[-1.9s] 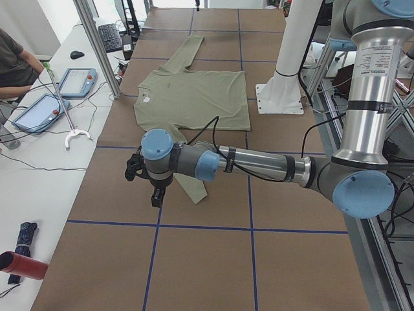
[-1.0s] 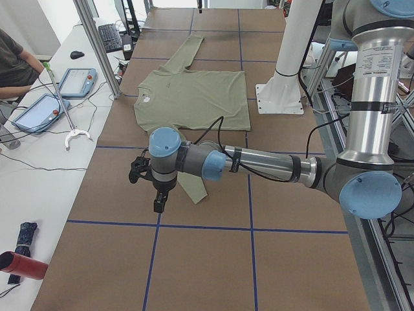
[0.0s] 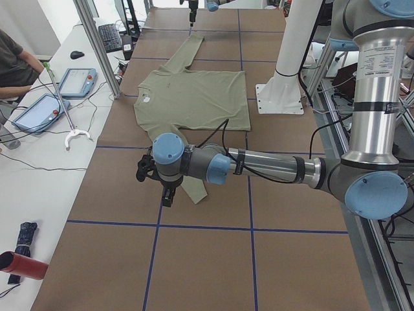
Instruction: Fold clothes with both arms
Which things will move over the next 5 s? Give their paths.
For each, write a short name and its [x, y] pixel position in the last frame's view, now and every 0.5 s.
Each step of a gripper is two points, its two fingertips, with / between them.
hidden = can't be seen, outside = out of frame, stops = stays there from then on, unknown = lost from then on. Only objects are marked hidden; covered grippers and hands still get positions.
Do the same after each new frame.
robot's left gripper: [170, 202]/[176, 180] [169, 200]/[176, 178] [169, 200]/[176, 178] [169, 199]/[176, 177] [169, 197]/[176, 176] [169, 197]/[176, 175] [168, 194]/[176, 172] [171, 186]/[178, 164] [171, 184]/[178, 163] stops
robot's right gripper: [192, 28]/[194, 24] [190, 33]/[193, 28] [192, 37]/[194, 33] [191, 38]/[194, 34] [190, 39]/[192, 35] [190, 39]/[191, 37] [189, 37]/[189, 36] [184, 41]/[184, 41] [176, 60]/[176, 60] [166, 82]/[166, 82] [163, 96]/[163, 96]

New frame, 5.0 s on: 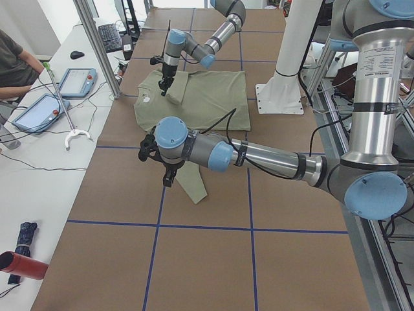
robot's left gripper: [170, 181]/[178, 160] [171, 181]/[178, 160] [172, 182]/[179, 161] [172, 183]/[180, 162] [173, 184]/[180, 163] [175, 184]/[182, 163] [180, 191]/[186, 170] [184, 193]/[188, 173] [189, 194]/[192, 175] [194, 208]/[198, 189] [197, 207]/[201, 189]
robot's right gripper: [163, 97]/[164, 97] [166, 103]/[166, 103] [167, 107]/[167, 107] [167, 109]/[167, 109] [168, 111]/[169, 111] [164, 109]/[171, 106] [161, 92]/[170, 89] [167, 73]/[175, 71] [170, 67]/[177, 65] stops

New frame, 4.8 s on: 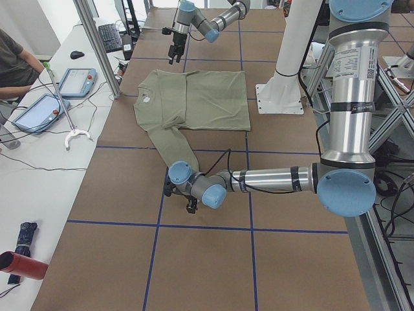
olive green long-sleeve shirt: [190, 111] [190, 111] [190, 111] [190, 111] [190, 110] [190, 108] [190, 106] [190, 103] stops
robot's left gripper: [195, 208]/[199, 190] [198, 206]/[202, 189] [198, 205]/[202, 189] [198, 205]/[201, 191] [197, 193]/[197, 192] [198, 165]/[198, 165] [193, 111]/[193, 110] [184, 74]/[184, 74] [187, 64]/[187, 64] [188, 64]/[188, 64] [191, 64]/[190, 56]
robot's right gripper: [171, 66]/[177, 64] [171, 65]/[177, 64] [171, 65]/[177, 64] [172, 65]/[178, 64] [172, 65]/[179, 63] [176, 63]/[182, 61] [176, 58]/[182, 57] [177, 47]/[182, 45] [179, 34]/[183, 31] [179, 31]/[184, 29] [181, 35]/[185, 33]

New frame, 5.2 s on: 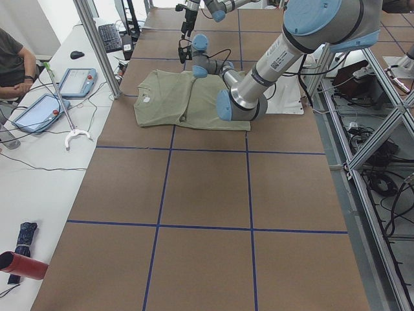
robot's left gripper: [194, 68]/[192, 58] [201, 78]/[200, 68] [204, 81]/[203, 71] [204, 82]/[203, 71] [204, 83]/[203, 71] [204, 83]/[204, 71] [205, 84]/[204, 72] [224, 102]/[221, 90] [240, 123]/[235, 112] [244, 130]/[240, 121] [248, 131]/[244, 123]
robot's right gripper: [183, 41]/[188, 39] [205, 55]/[210, 54] [226, 67]/[232, 64] [236, 73]/[241, 69] [239, 75]/[244, 71] [240, 76]/[244, 73] [244, 76]/[245, 76] stops

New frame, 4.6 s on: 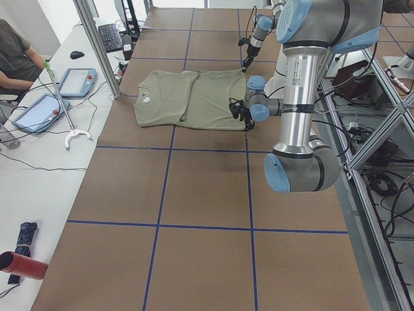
olive green long-sleeve shirt: [191, 100] [192, 99] [192, 98] [188, 98] [182, 99] [176, 100] [173, 100] [171, 99] stops
robot's left gripper: [245, 131]/[241, 121] [249, 131]/[245, 123] [249, 125]/[249, 124] [255, 106]/[255, 105] [224, 97]/[224, 97] [186, 107]/[186, 106] [164, 117]/[164, 116] [154, 121]/[154, 121] [149, 123]/[149, 123] [149, 123]/[149, 123] [150, 125]/[149, 119]
robot's right gripper: [243, 73]/[243, 73] [243, 73]/[243, 73] [243, 73]/[243, 73] [240, 65]/[241, 64] [222, 60]/[222, 60] [189, 60]/[189, 60] [169, 66]/[169, 65] [163, 68]/[164, 68] [161, 70]/[161, 70] [160, 70]/[161, 70] [158, 69]/[164, 65]

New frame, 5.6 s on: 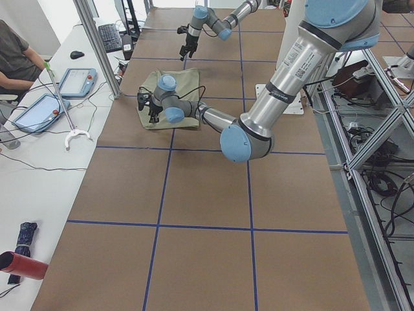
olive green long-sleeve shirt: [169, 100] [169, 100] [169, 100] [169, 100] [173, 98] [187, 93] [199, 89] [207, 88] stops
robot's left gripper: [151, 123]/[150, 116] [152, 123]/[151, 116] [152, 122]/[152, 116] [152, 122]/[152, 116] [152, 122]/[152, 116] [157, 118]/[157, 111] [172, 110]/[171, 103] [183, 108]/[181, 99] [191, 107]/[189, 96] [200, 116]/[197, 106] [204, 122]/[202, 112]
robot's right gripper: [181, 62]/[189, 59] [191, 69]/[198, 66] [194, 72]/[200, 69] [195, 73]/[199, 71] [198, 71]/[198, 71] [216, 66]/[216, 66] [243, 69]/[243, 68] [253, 70]/[255, 68] [236, 64]/[243, 61] [218, 56]/[224, 53] [211, 54]/[217, 51]

